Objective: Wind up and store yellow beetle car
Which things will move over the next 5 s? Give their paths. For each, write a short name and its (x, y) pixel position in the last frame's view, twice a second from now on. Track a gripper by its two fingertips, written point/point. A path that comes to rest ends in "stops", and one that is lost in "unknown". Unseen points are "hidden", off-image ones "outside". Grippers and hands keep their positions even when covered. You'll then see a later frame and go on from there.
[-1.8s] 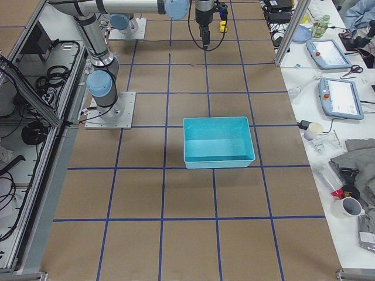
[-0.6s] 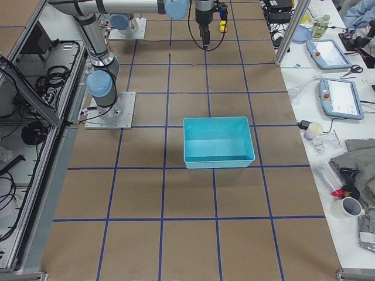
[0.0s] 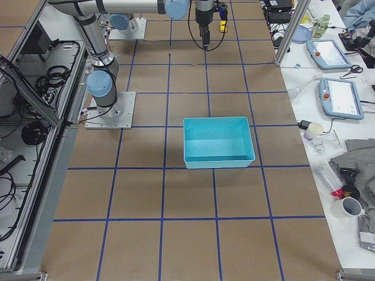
robot's left gripper: outside outside outside outside outside/(216, 3) (210, 11)/(222, 12) (219, 19)/(231, 18) (220, 25)/(232, 25) (217, 28)/(229, 28) stops

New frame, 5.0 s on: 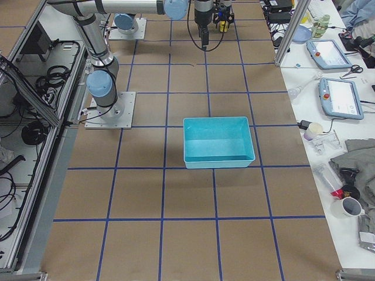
robot's left gripper: (216, 29)/(227, 29) (218, 30)/(225, 30) (222, 26)/(229, 26) (226, 29)/(232, 28) (225, 32)/(231, 31) (224, 34)/(230, 33) (223, 34)/(229, 33) (222, 33)/(228, 32) (221, 30)/(227, 30) (220, 29)/(226, 29) (219, 28)/(225, 28)

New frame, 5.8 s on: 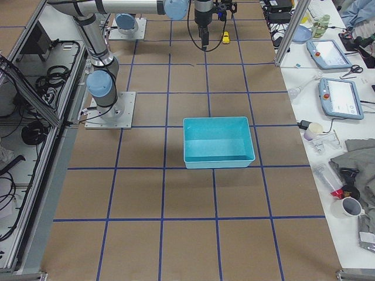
yellow beetle toy car: (226, 37) (228, 50) (229, 62) (231, 71) (231, 71) (231, 71) (231, 71) (231, 71) (231, 71) (234, 71) (237, 70)
robot's left gripper: (218, 21)/(230, 20) (216, 1)/(227, 4) outside outside outside outside/(205, 1) outside stops
robot's right gripper: (201, 38)/(204, 50) (201, 38)/(204, 50) (201, 38)/(204, 50) (202, 38)/(204, 50) (204, 42)/(207, 54) (215, 54)/(222, 64) (219, 58)/(232, 63) (225, 64)/(238, 63) (226, 69)/(238, 67) (228, 70)/(235, 69) (233, 66)/(240, 65)

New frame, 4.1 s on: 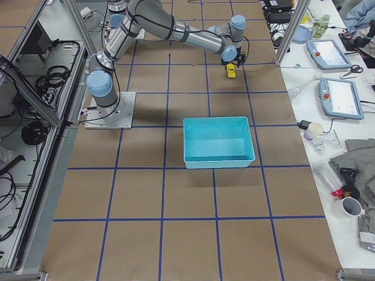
yellow beetle toy car: (231, 71) (234, 71) (238, 70) (236, 85) (229, 113) (222, 136) (217, 146) stops
robot's right gripper: (226, 69)/(237, 68) (229, 69)/(235, 68) (234, 67)/(241, 66) (237, 78)/(246, 77) (228, 108)/(237, 107) (216, 136)/(224, 135) (213, 145)/(221, 144) (209, 145)/(223, 143) (211, 132)/(229, 132) (211, 107)/(230, 112) (209, 79)/(227, 86)

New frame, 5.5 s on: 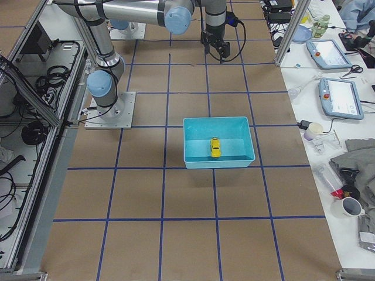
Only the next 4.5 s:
robot's right gripper: (208, 54)/(222, 63) (206, 38)/(214, 49) stops

